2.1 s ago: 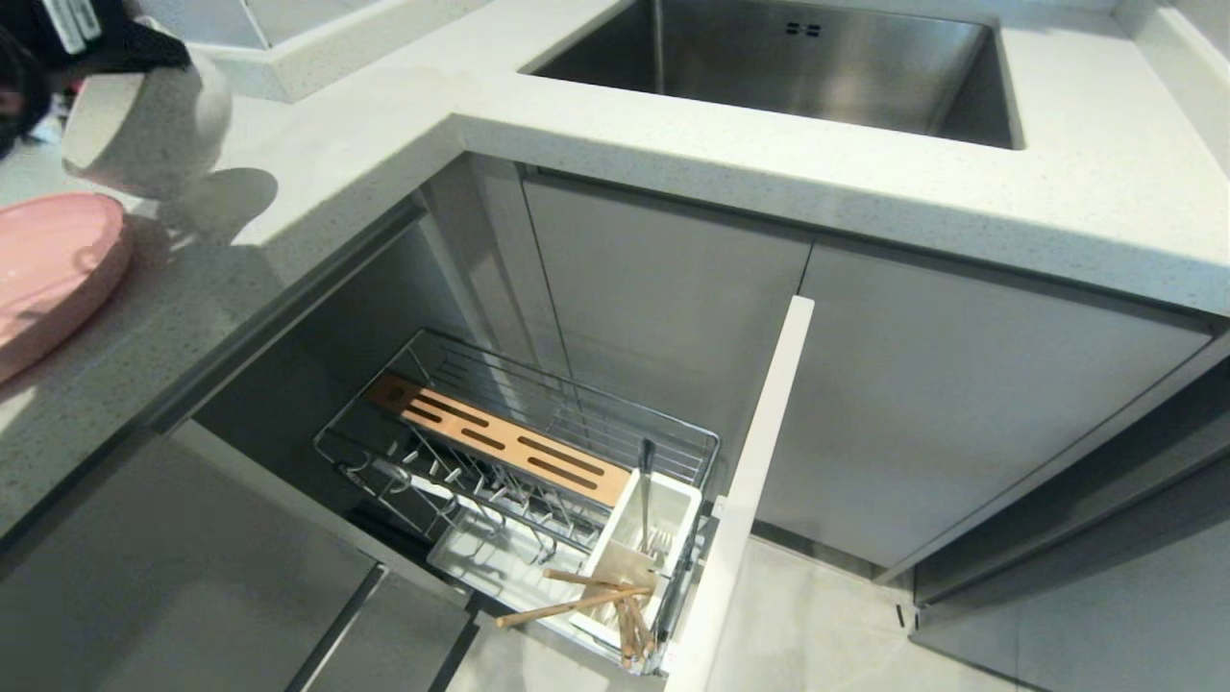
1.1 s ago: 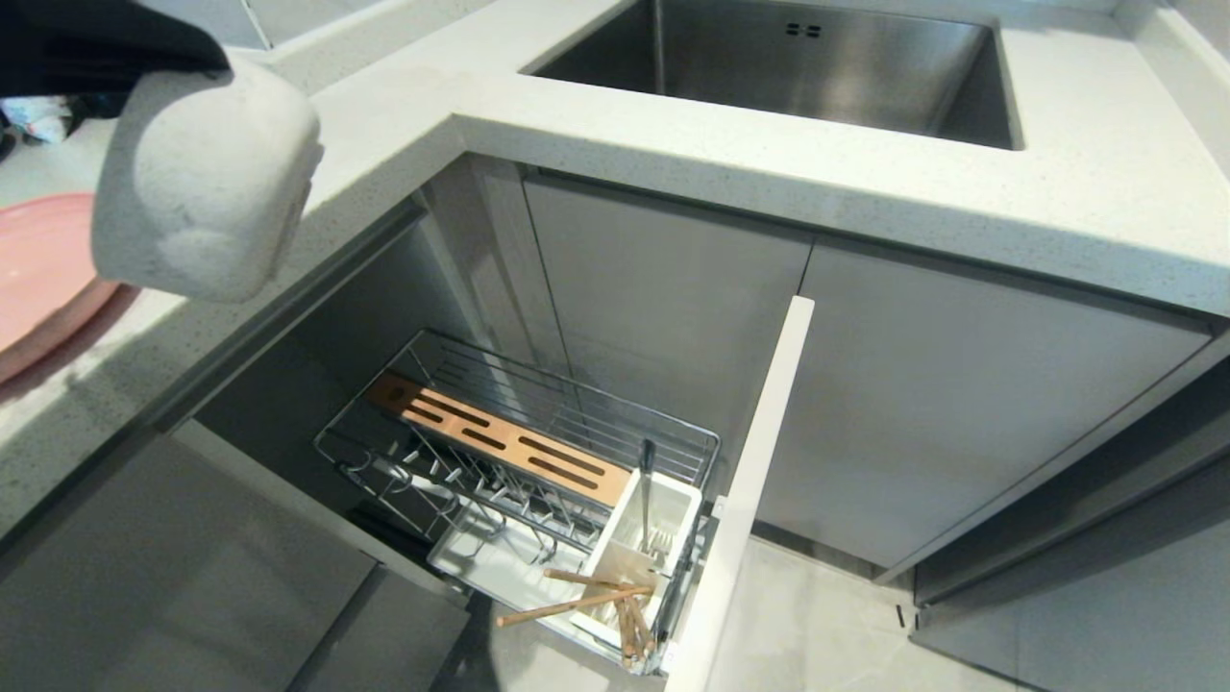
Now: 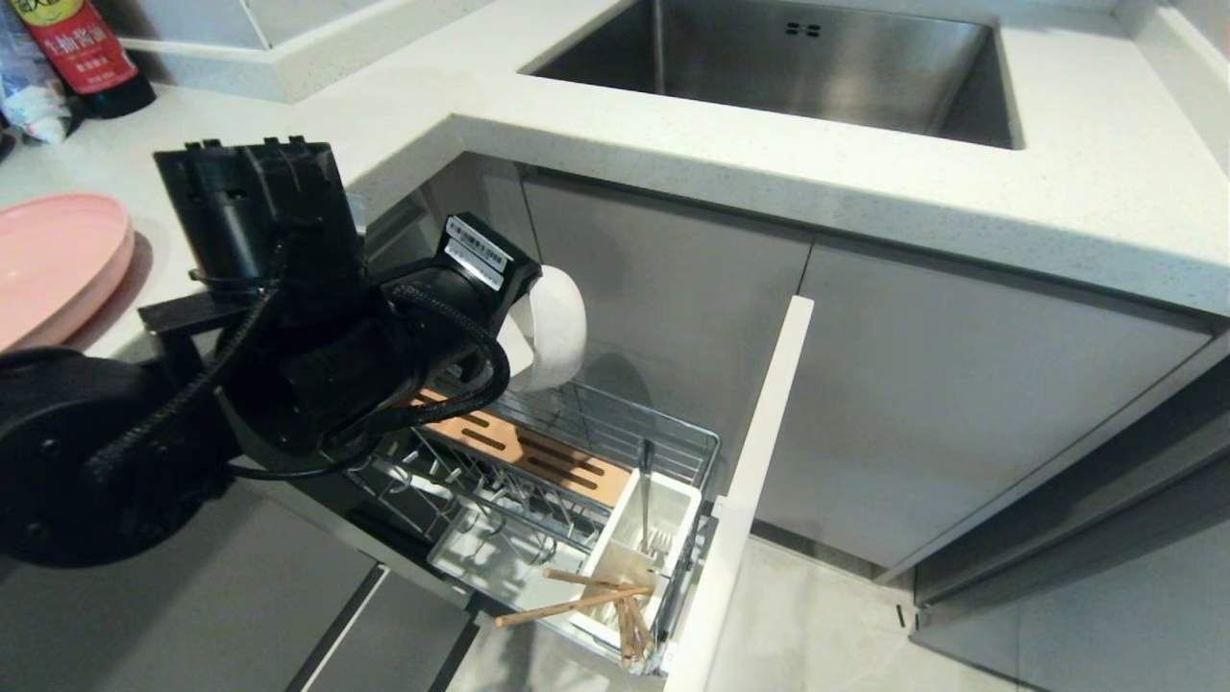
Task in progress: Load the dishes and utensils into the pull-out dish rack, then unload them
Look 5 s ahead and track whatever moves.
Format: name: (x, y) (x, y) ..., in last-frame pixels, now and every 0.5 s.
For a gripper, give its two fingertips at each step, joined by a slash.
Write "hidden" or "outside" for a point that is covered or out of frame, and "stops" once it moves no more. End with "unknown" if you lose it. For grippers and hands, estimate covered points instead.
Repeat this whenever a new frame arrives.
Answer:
white bowl: (530, 331) (552, 335) (567, 369) (567, 367) (567, 385) (567, 386) (574, 378) (569, 384) (567, 389) (561, 384) (556, 380)
robot's left gripper: (542, 274)/(542, 272) (554, 288)/(555, 286) (569, 327)/(569, 326) (566, 326)/(566, 325) (570, 347)/(570, 346) (569, 347)/(569, 345) (568, 337)/(568, 336) (564, 347)/(564, 346) (567, 352)/(567, 351) (555, 345)/(555, 344) (540, 334)/(539, 333)

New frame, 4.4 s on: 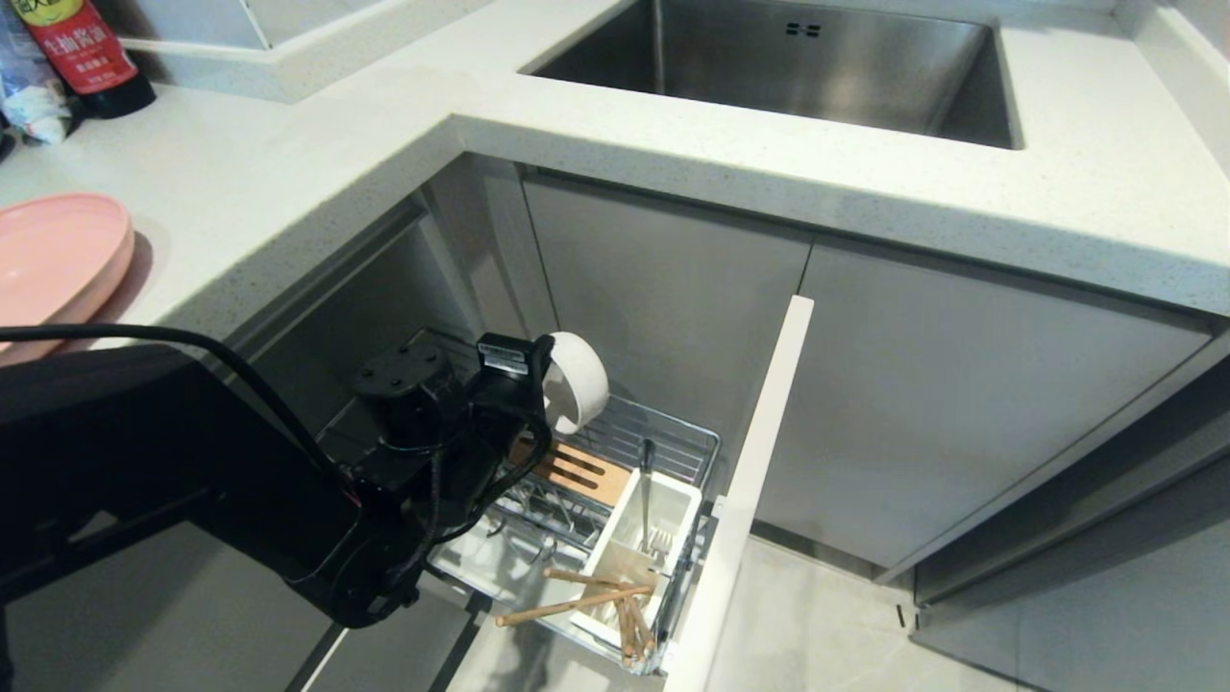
robot's left gripper: (556, 344)/(556, 343) (543, 340)/(543, 338) (541, 341)/(540, 340) (546, 352)/(546, 351) (551, 358)/(551, 357) (552, 375)/(547, 332) (527, 405)/(528, 332) (494, 381)/(502, 327) (471, 211)/(472, 209) (354, 44)/(356, 43) (138, 96)/(141, 96)

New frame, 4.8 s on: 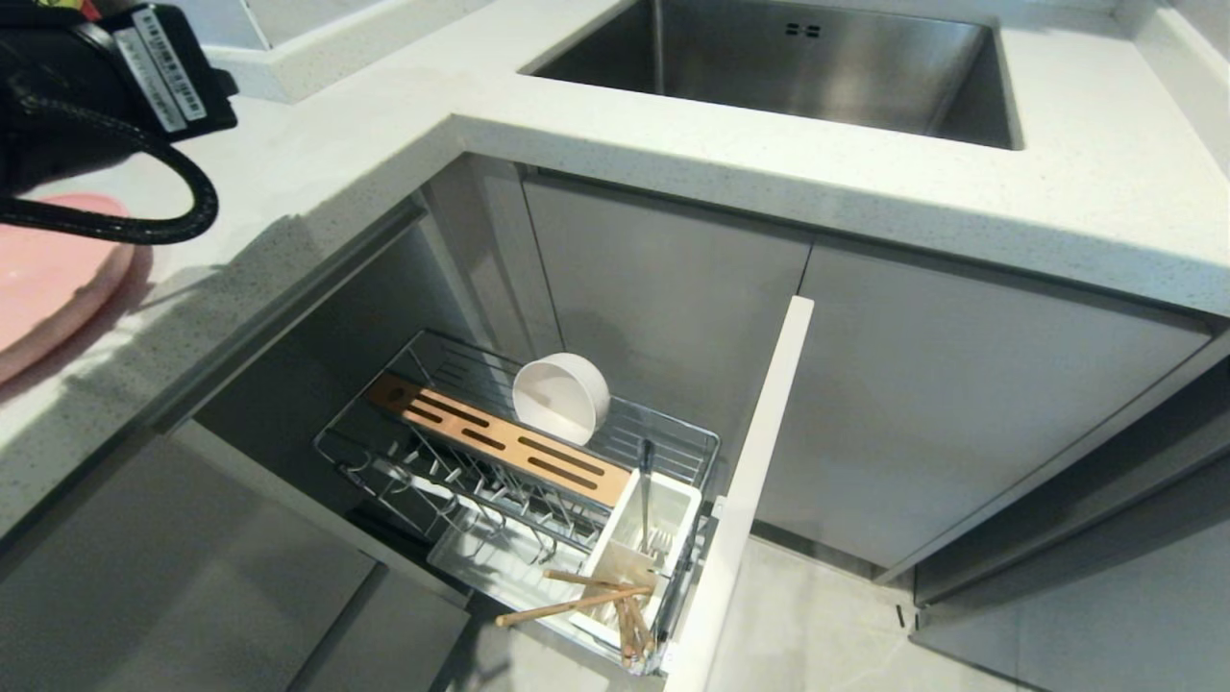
pink plate: (25, 283) (25, 283) (25, 283) (25, 283) (23, 284) (22, 286) (10, 271) (2, 199) (11, 131) (109, 95) (296, 118)
robot's left gripper: (229, 84)/(232, 84) (64, 139)/(83, 136) (3, 188)/(142, 170) outside/(168, 206) (21, 240)/(209, 223) (48, 241)/(192, 227) (115, 230)/(117, 229) (22, 141)/(25, 140) outside outside outside

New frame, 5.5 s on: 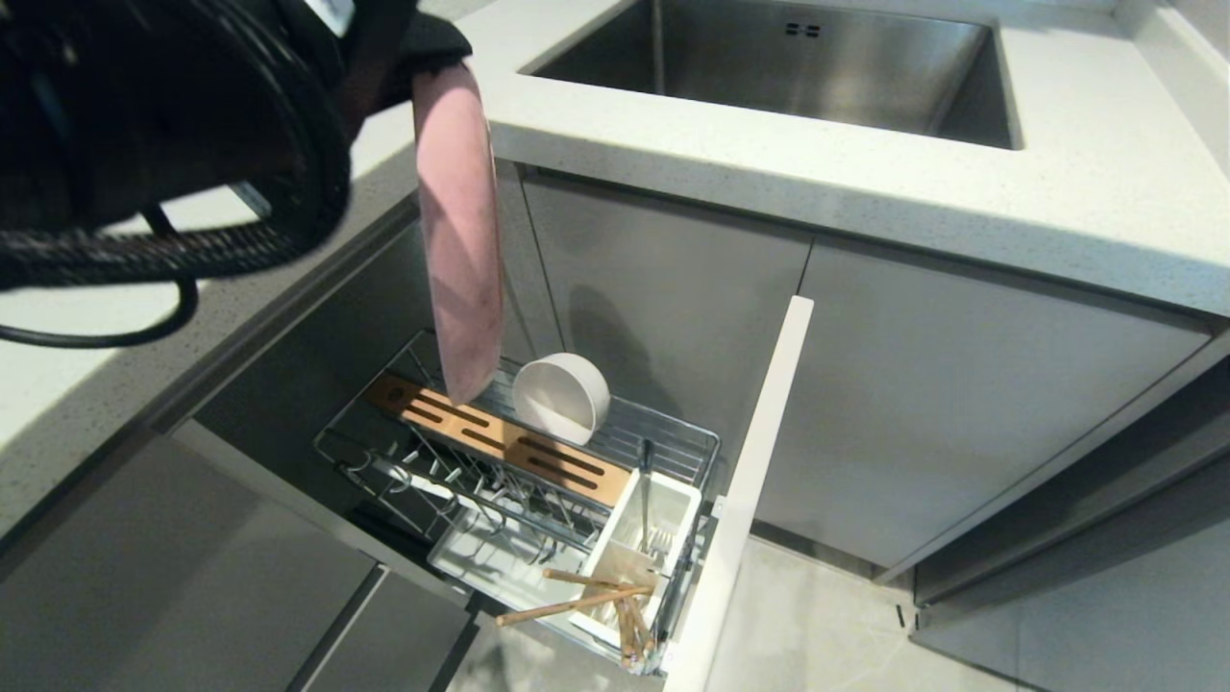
pink plate: (457, 227) (471, 313) (502, 398) (512, 420) (510, 430) (509, 440) (507, 449) (505, 457) (504, 465) stops
robot's left gripper: (460, 37)/(461, 34) (465, 175)/(467, 173) (483, 283)/(484, 281) (485, 325)/(486, 324) (482, 332)/(482, 331) (486, 347)/(486, 346) (489, 361)/(490, 359) (487, 371)/(488, 369) (489, 404)/(490, 402) stops

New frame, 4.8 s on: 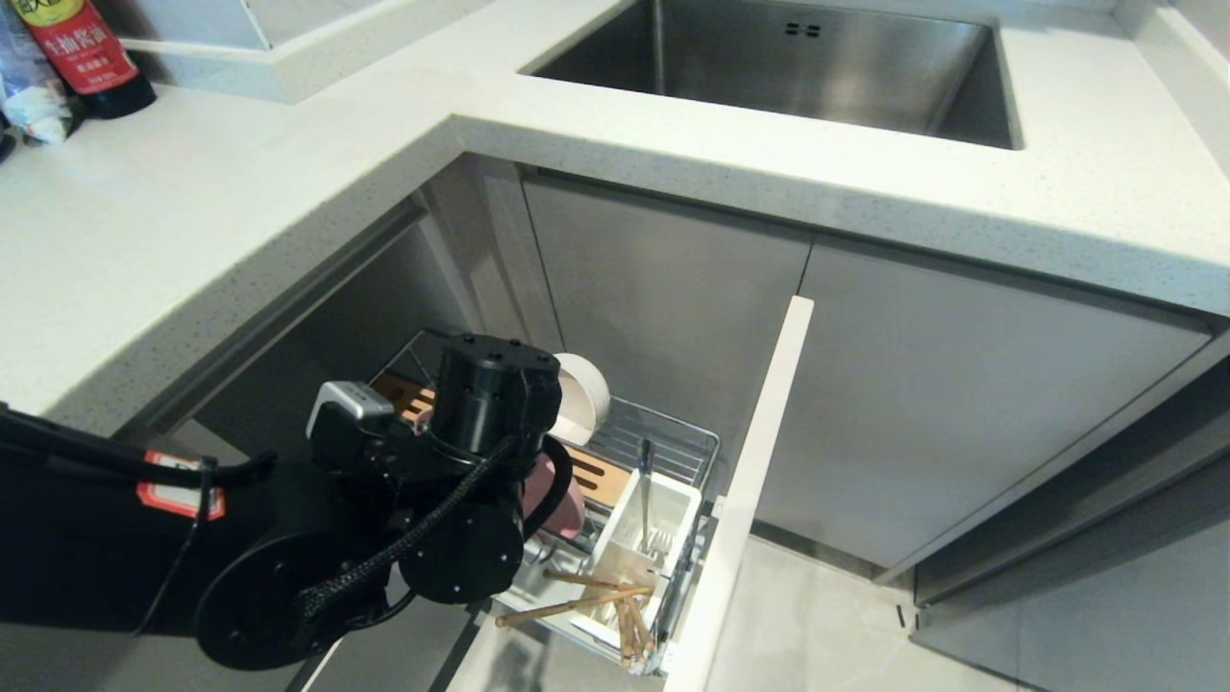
robot's left gripper: (489, 409)/(490, 407) (477, 427)/(498, 384) (457, 462)/(507, 386) (414, 353)/(417, 348) (254, 48)/(256, 46) outside outside outside outside outside outside

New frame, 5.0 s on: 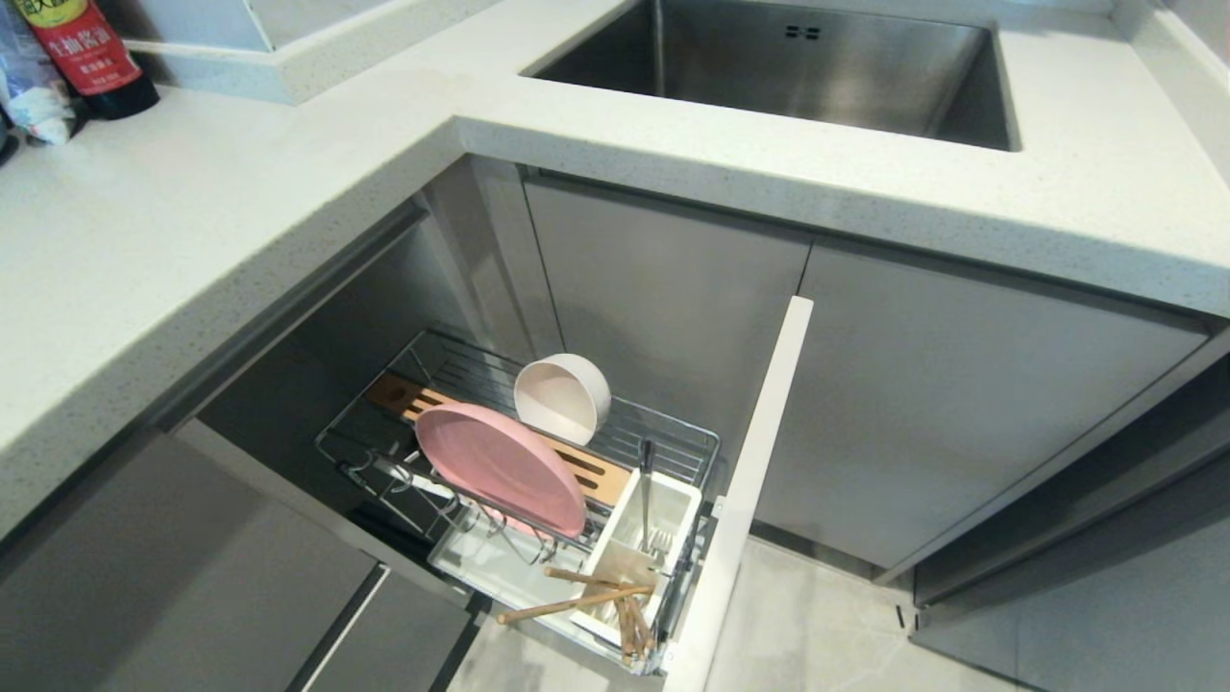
robot's left gripper: outside outside outside outside (23, 24)/(24, 21) (349, 282)/(351, 281) (433, 415)/(504, 379) (471, 470)/(561, 419) (477, 475)/(568, 422) (511, 458)/(540, 442) (522, 449)/(534, 441)

